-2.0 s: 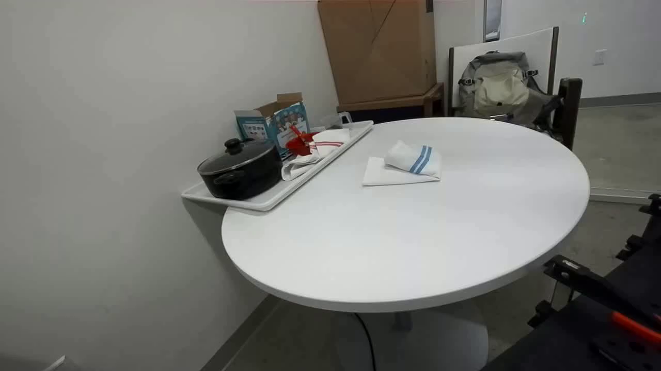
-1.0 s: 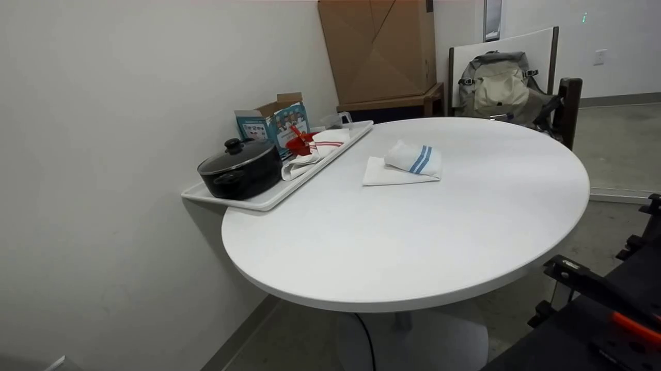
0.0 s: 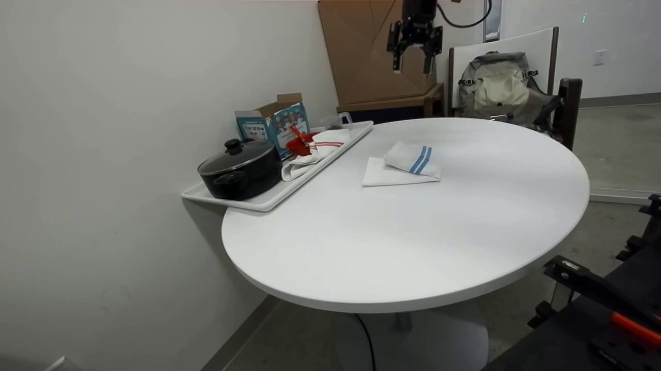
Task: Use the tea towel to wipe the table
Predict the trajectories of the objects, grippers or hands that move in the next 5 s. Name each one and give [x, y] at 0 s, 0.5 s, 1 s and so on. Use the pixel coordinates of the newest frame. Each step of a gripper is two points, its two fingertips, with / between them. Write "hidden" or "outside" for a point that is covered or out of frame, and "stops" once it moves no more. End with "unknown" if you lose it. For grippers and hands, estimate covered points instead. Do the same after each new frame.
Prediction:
gripper: [428, 73]/[401, 74] [404, 99]/[381, 103] [415, 122]/[390, 130] [446, 128]/[417, 135] [450, 140]/[419, 144] [421, 117]/[391, 117] [411, 120]/[380, 119] [417, 140]/[387, 144] [432, 136]/[404, 144] [434, 138]/[406, 146] [437, 158]/[410, 168]

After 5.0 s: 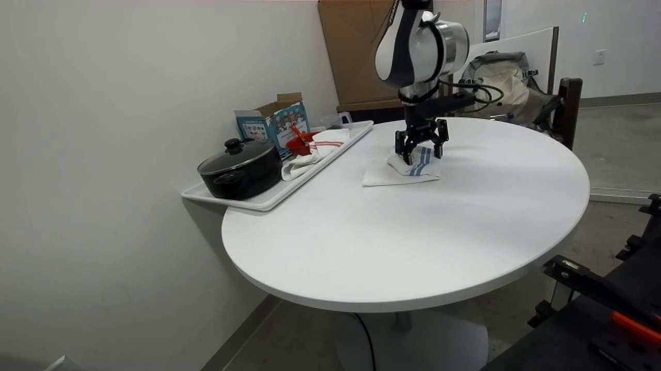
white tea towel with blue stripes: [403, 168] [398, 168] [396, 171] [397, 178] [409, 200] [414, 227] [448, 206] [500, 175] [546, 152] [538, 166] [496, 208]
gripper: [437, 158]/[410, 168] [419, 160]/[406, 165] [411, 166]/[406, 168] [414, 170]/[409, 172] [424, 189]/[420, 192] [424, 214]/[421, 219] [435, 215]/[433, 220] [510, 164]/[506, 168] [568, 137]/[564, 141] [549, 156]/[545, 160] [503, 198]/[501, 202]

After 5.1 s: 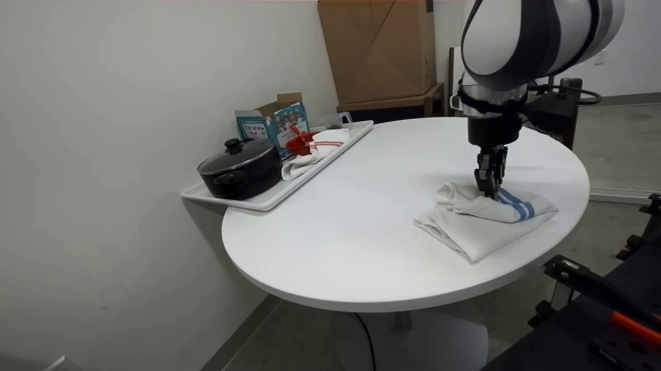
white tea towel with blue stripes: [484, 218] [456, 197] [429, 184] [412, 190] [395, 199] [379, 208] [350, 226] [326, 243] [343, 239] [413, 206] [450, 192]
gripper: [492, 203]/[490, 208] [467, 187]/[464, 191] [440, 175]/[436, 178] [427, 166]/[423, 168] [428, 166]/[424, 169] [393, 191]/[391, 194] [361, 207]/[359, 212] [333, 225]/[332, 231] [345, 222]/[344, 227] [418, 193]/[418, 197] [459, 176]/[458, 181]

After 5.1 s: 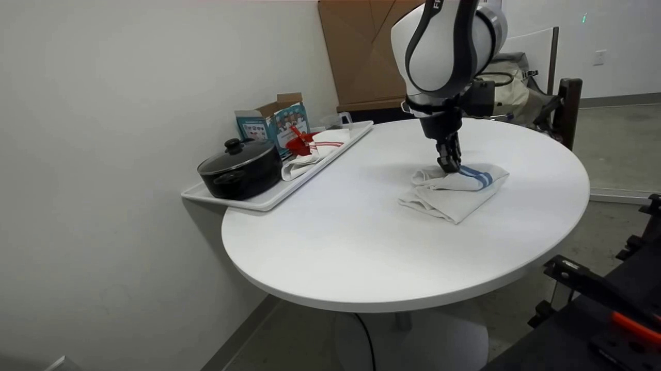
white tea towel with blue stripes: [454, 191] [400, 209] [345, 222] [347, 189] [376, 161] [430, 146] [452, 154] [414, 184] [384, 187] [399, 168] [441, 153]
gripper: [458, 178]/[458, 182] [410, 204]/[410, 209] [354, 204]/[352, 209] [333, 170]/[331, 174] [384, 155]/[381, 158] [447, 135]/[444, 139] [467, 145]/[464, 149] [423, 176]/[421, 181] [384, 183]/[381, 187] [409, 154]/[405, 158] [452, 144]/[449, 148]

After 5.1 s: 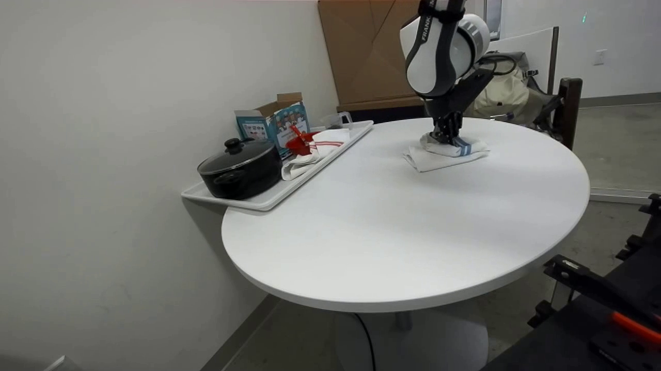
white tea towel with blue stripes: [446, 151] [417, 176] [388, 201] [367, 215] [358, 228] [404, 213] [462, 182] [473, 160] [419, 176] [364, 212] [347, 235]
gripper: [456, 146]/[453, 149] [447, 167]/[445, 171] [398, 189]/[396, 193] [376, 198]/[374, 203] [364, 212]/[362, 218] [406, 201]/[405, 206] [469, 172]/[467, 177] [491, 142]/[487, 147] [428, 167]/[426, 171] [372, 197]/[370, 202] [332, 232]/[331, 238]

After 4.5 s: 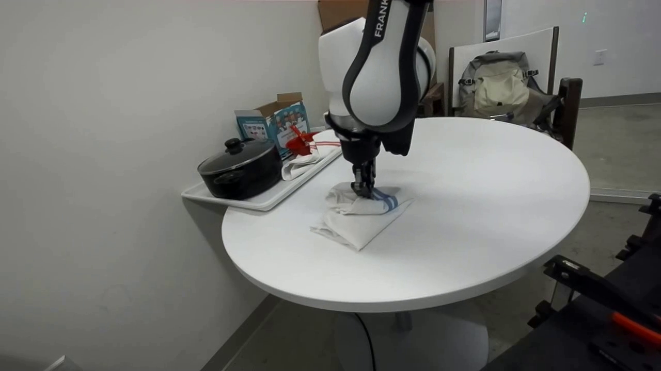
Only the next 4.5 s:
white tea towel with blue stripes: [360, 214] [346, 236] [357, 240] [416, 203] [401, 207] [386, 210] [375, 214] stops
gripper: [368, 200]/[367, 205] [332, 234]/[331, 240] [358, 224]/[358, 229] [439, 182]/[439, 187] [472, 175]/[472, 180] [419, 204]/[418, 209] [383, 183]/[380, 191] [385, 183]/[380, 194] [386, 161]/[374, 182] [378, 137]/[356, 156]

